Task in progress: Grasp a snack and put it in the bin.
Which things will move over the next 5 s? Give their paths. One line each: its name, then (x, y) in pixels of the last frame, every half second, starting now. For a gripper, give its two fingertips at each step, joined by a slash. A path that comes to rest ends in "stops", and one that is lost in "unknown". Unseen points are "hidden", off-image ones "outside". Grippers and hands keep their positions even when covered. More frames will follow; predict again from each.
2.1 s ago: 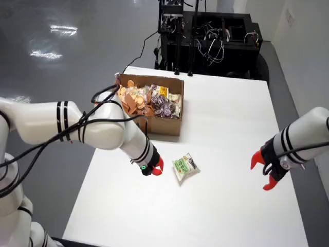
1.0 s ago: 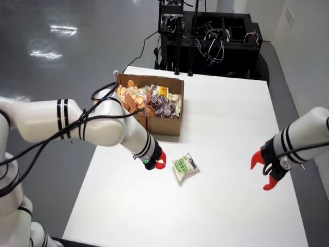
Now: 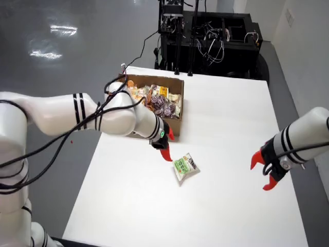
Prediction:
left gripper: (173, 139)/(172, 161) (182, 138)/(184, 164) (178, 138)/(184, 162) (178, 143)/(185, 165) (179, 147)/(187, 168) (180, 150)/(188, 170) (181, 152)/(189, 172) (181, 155)/(190, 174) (182, 157)/(190, 175) (182, 158)/(189, 174) (185, 164)/(188, 171)

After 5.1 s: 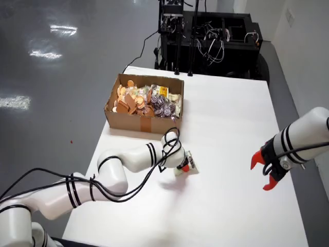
green and white snack packet: (185, 164) (184, 148) (182, 133) (178, 116) (169, 98) (163, 92) (164, 96) (164, 102) (165, 108) (165, 112) hidden
left gripper: (186, 165)/(188, 170) (185, 149)/(187, 154) (184, 133)/(186, 137) (180, 115)/(182, 119) (170, 96)/(172, 100) (163, 90)/(165, 95) (163, 93)/(166, 99) (168, 96)/(170, 101) (172, 99)/(174, 103) (178, 108)/(179, 112) (189, 127)/(188, 129)

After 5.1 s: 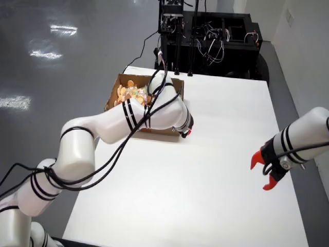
left gripper: (191, 131)/(190, 133) (177, 156)/(176, 158) (167, 168)/(167, 170) (160, 166)/(159, 168) (154, 158)/(153, 160) (155, 161)/(154, 163) (157, 168)/(156, 169) (154, 159)/(154, 161) stops

